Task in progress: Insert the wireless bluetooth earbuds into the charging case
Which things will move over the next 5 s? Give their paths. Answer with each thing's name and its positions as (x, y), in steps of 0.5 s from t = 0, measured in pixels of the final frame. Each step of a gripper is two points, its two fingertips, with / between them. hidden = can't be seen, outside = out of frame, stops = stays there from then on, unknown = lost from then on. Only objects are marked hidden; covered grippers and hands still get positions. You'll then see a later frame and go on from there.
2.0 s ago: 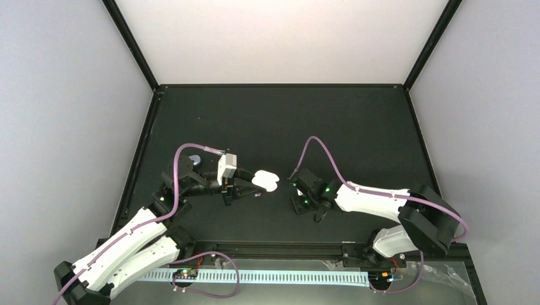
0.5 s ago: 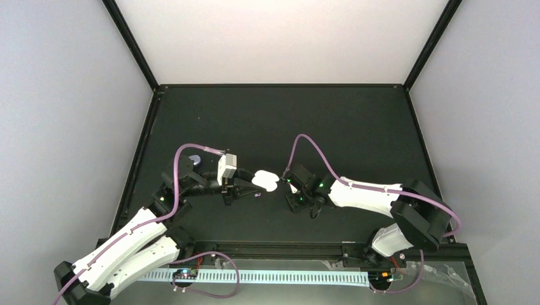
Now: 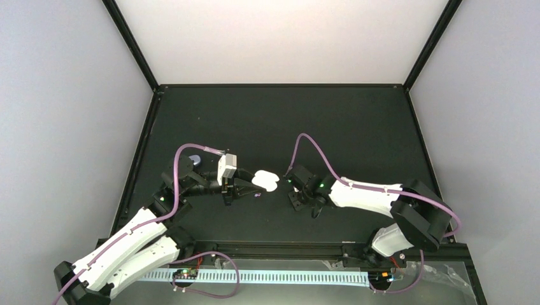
white charging case: (265, 180) (265, 180) (268, 185) (269, 191) (266, 194) (263, 195) stops
white earbud: hidden hidden (307, 191) (291, 201) (280, 202) (272, 201) stops
left gripper: (262, 179)/(264, 190) (262, 179)/(264, 190) (266, 184)/(267, 195) (267, 189)/(266, 200) (265, 193)/(263, 203) (262, 194)/(261, 204) stops
right gripper: (291, 201)/(295, 209) (298, 200)/(302, 207) (306, 192)/(308, 197) (292, 198)/(293, 203) (282, 199)/(283, 204) (274, 196)/(275, 200) (273, 195)/(273, 199) stops

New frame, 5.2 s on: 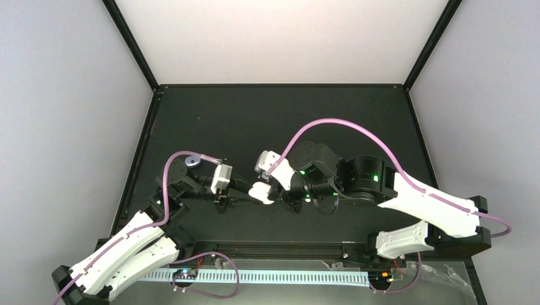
white charging case: (262, 193) (262, 193) (262, 193) (261, 191) (260, 189) (260, 188) (260, 188) (260, 187) (260, 184) (256, 183) (251, 188)
white earbud: (268, 201) (268, 201) (268, 201) (267, 200) (267, 198) (267, 197) (267, 196) (266, 195) (266, 190) (263, 190) (259, 195)
left gripper: (261, 191)/(259, 202) (261, 191)/(259, 202) (261, 191)/(259, 202) (259, 189)/(258, 201) (258, 188)/(257, 200) (257, 187)/(257, 199) (257, 186)/(257, 198) (258, 185)/(258, 197) (258, 182)/(259, 194) (253, 181)/(257, 193) (249, 186)/(253, 199)
right gripper: (268, 195)/(269, 200) (270, 195)/(271, 200) (269, 195)/(270, 200) (268, 194)/(269, 199) (267, 192)/(268, 197) (268, 191)/(269, 195) (268, 190)/(269, 195) (268, 191)/(268, 196) (289, 173)/(286, 181) (307, 175)/(304, 184) (308, 182)/(306, 193)

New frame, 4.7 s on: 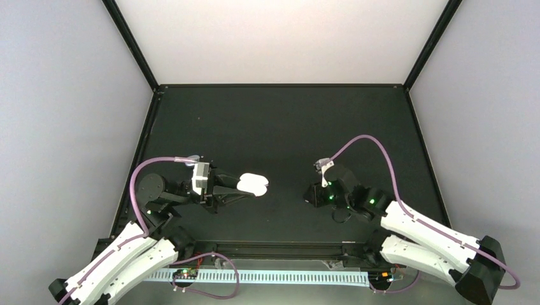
right gripper: (305, 193)/(305, 201) (310, 172)/(307, 187) (291, 175)/(290, 185) (272, 178)/(272, 183) (265, 180)/(265, 183) (264, 183)/(264, 186) (262, 188)/(262, 191) (262, 189)/(262, 192) (264, 186)/(264, 189) stops

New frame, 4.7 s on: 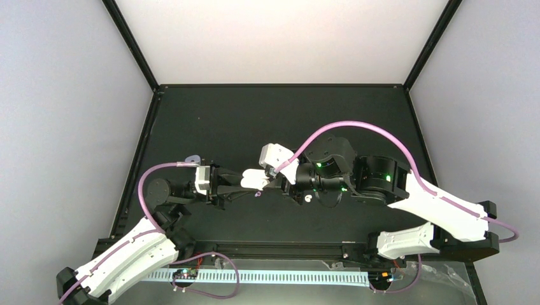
right gripper: (263, 185)/(263, 189) (264, 183)/(264, 187) (265, 181)/(265, 185) (269, 177)/(269, 181) (272, 173)/(272, 178) (269, 174)/(269, 178) (265, 173)/(264, 179) (263, 172)/(262, 177) stops

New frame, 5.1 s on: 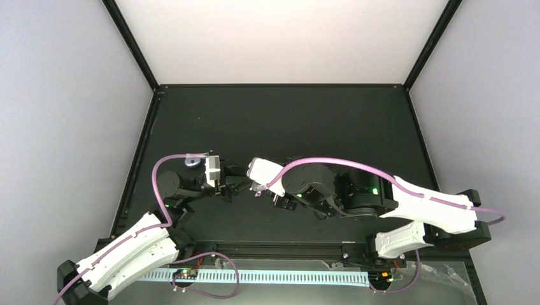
white charging case: (260, 172) (257, 174) (253, 181) stops
white earbud: hidden (264, 179) (261, 186) stops
left gripper: (256, 169)/(259, 180) (254, 172)/(259, 183) (250, 179)/(256, 190) stops
right gripper: (262, 174)/(261, 179) (309, 147)/(307, 151) (307, 183)/(306, 190) (303, 190)/(304, 199) (298, 190)/(299, 199) (294, 184)/(294, 193) (301, 189)/(300, 200) (298, 195)/(298, 205) (297, 193)/(297, 204) (297, 188)/(298, 200) (294, 189)/(295, 202)

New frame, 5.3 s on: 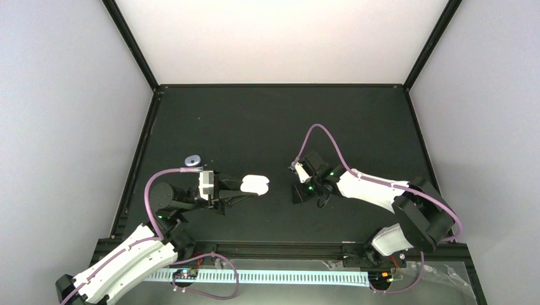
right gripper: (292, 190)/(294, 203) (294, 187)/(296, 200) (297, 186)/(302, 198) (297, 185)/(304, 199) (298, 185)/(304, 199) (298, 185)/(304, 198) (295, 185)/(301, 198) (294, 184)/(300, 198) (295, 182)/(301, 196) (295, 180)/(300, 194) (297, 176)/(302, 190)

